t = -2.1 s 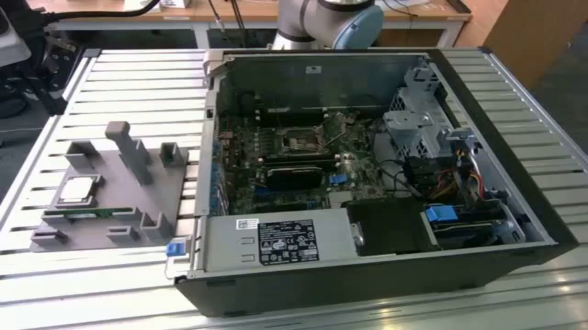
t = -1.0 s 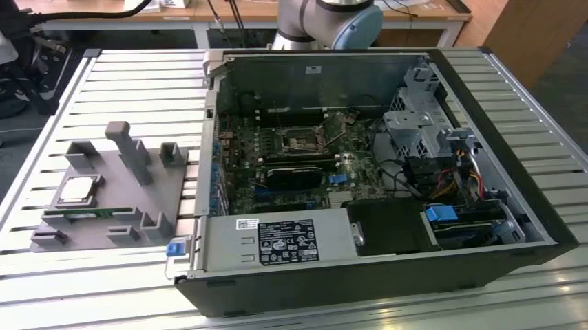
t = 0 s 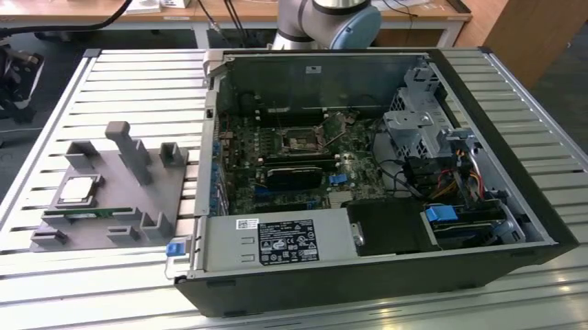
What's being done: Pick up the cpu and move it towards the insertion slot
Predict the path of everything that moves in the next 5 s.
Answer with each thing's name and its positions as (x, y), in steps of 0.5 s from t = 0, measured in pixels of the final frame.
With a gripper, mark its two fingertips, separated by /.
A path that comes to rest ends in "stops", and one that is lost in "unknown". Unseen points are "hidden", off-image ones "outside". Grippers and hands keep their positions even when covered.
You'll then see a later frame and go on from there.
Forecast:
gripper: (26, 119)/(25, 119) (36, 124)/(20, 124) (46, 128)/(16, 129) (55, 131)/(12, 133) (61, 134)/(10, 136) (64, 139)/(15, 141) (66, 141)/(16, 143) stops

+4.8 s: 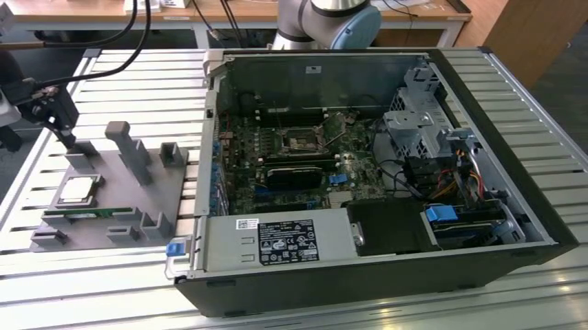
gripper: (68, 144)/(19, 146) (68, 145)/(20, 147) (70, 147)/(22, 149) (72, 152)/(24, 154) (74, 157)/(27, 160) (77, 161)/(30, 164) (77, 165)/(37, 167) (79, 167)/(38, 170) (82, 170)/(42, 173) (84, 174)/(45, 177) (85, 176)/(46, 178)

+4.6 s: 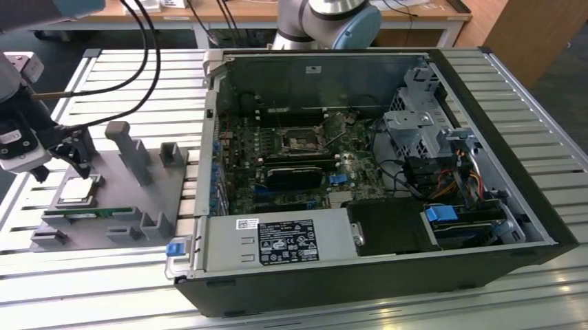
gripper: (84, 174)/(46, 177) (85, 176)/(47, 179) (88, 179)/(50, 182) (90, 181)/(53, 183) (90, 182)/(54, 184) (92, 184)/(56, 186) (94, 186)/(58, 188) (95, 188)/(59, 189) stops

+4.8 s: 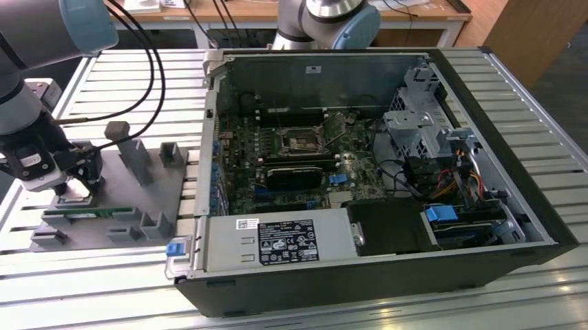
silver CPU chip: (76, 189) (75, 187) (73, 185) (72, 184) (71, 182) (70, 182) stops
gripper: (92, 189)/(64, 190) (90, 187)/(62, 188) (88, 185)/(60, 186) (87, 184)/(59, 186) (87, 183)/(59, 185) (86, 183)/(58, 184) stops

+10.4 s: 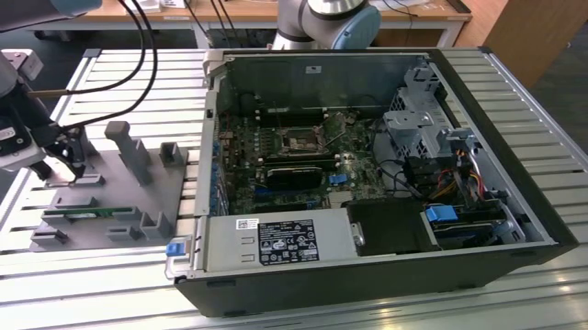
gripper: (78, 173)/(48, 174) (77, 172)/(47, 174) (76, 172)/(47, 173) (75, 170)/(45, 171) (74, 169)/(44, 170) (74, 168)/(44, 170) (73, 167)/(43, 169) stops

